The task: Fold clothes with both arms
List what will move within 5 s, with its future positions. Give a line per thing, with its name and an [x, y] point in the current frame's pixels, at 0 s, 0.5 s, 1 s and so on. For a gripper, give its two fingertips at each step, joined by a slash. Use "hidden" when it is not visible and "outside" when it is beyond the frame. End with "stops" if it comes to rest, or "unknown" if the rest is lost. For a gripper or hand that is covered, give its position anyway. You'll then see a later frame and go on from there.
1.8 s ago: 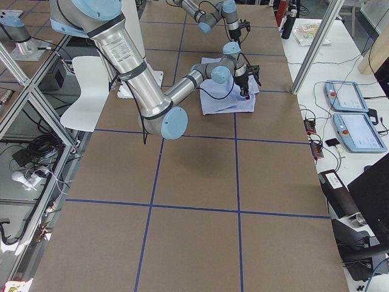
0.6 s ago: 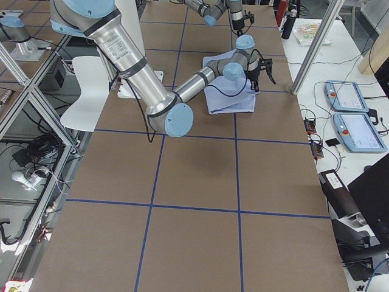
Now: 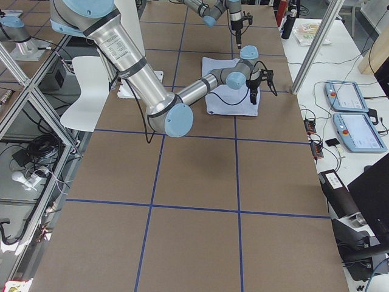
light blue shirt: [231, 86] [231, 86] [231, 86] [231, 86] [231, 86] [231, 86] [229, 84] [231, 81] [239, 78] [242, 77] [244, 76]
robot's left gripper: [239, 45]/[239, 50] [222, 49]/[220, 53] [211, 55]/[209, 60] [207, 58]/[206, 63] [205, 59]/[203, 63] [203, 62]/[203, 63] [204, 59]/[204, 59] [225, 52]/[225, 52] [253, 52]/[253, 52] [261, 48]/[262, 50] [254, 39]/[254, 44]
robot's right gripper: [256, 94]/[255, 104] [256, 95]/[255, 107] [255, 96]/[255, 108] [255, 94]/[255, 106] [255, 94]/[255, 106] [255, 94]/[255, 106] [255, 95]/[254, 107] [254, 95]/[254, 107] [253, 93]/[253, 106] [248, 87]/[246, 99] [230, 80]/[223, 90]

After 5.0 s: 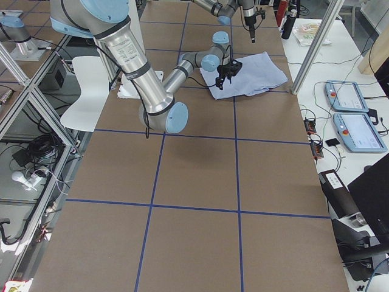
robot's left gripper: [254, 39]/[253, 44] [252, 38]/[252, 43] [252, 38]/[252, 43] [252, 38]/[252, 43] [252, 38]/[252, 43] [252, 38]/[252, 43] [252, 38]/[252, 43] [237, 45]/[237, 49] [206, 56]/[208, 59] [193, 66]/[197, 68] [192, 71]/[196, 73]
robot's right gripper: [230, 80]/[223, 90] [219, 84]/[210, 92] [221, 87]/[213, 93] [222, 88]/[214, 94] [221, 89]/[213, 95] [219, 91]/[214, 94] [217, 90]/[217, 91] [215, 87]/[215, 87] [208, 86]/[208, 87] stops

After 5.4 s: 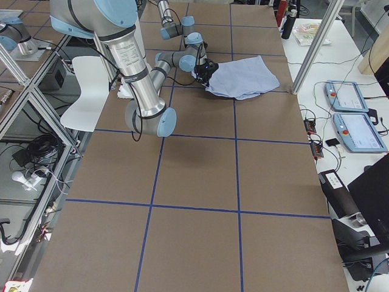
light blue shirt: [239, 78] [236, 79] [227, 82] [219, 84] [211, 87] [213, 86] [219, 85] [226, 86] [231, 86] [235, 86] [236, 86]
robot's left gripper: [193, 73]/[196, 74] [193, 72]/[193, 72] [182, 66]/[182, 66] [173, 53]/[173, 53] [190, 57]/[190, 57] [210, 59]/[210, 59] [221, 64]/[221, 64] [233, 66]/[233, 66] [243, 63]/[243, 63] [248, 66]/[248, 67] [248, 48]/[247, 53]
robot's right gripper: [208, 86]/[208, 86] [204, 87]/[204, 87] [183, 78]/[183, 78] [177, 73]/[177, 73] [192, 77]/[192, 77] [210, 79]/[209, 79] [225, 83]/[225, 83] [233, 87]/[233, 87] [239, 85]/[239, 85] [243, 89]/[242, 90] [250, 84]/[248, 93]

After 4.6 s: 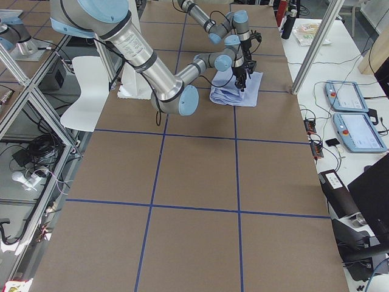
robot's left gripper: [248, 65]/[249, 67] [248, 42]/[246, 48] [248, 15]/[243, 21] [235, 1]/[232, 7] outside outside/[217, 0] outside/[216, 0] outside/[215, 1] stops
robot's right gripper: [244, 89]/[243, 91] [252, 85]/[250, 95] [251, 108]/[254, 120] [226, 140]/[232, 155] [199, 170]/[203, 189] [186, 181]/[188, 201] [184, 182]/[185, 203] [184, 182]/[186, 202] stops

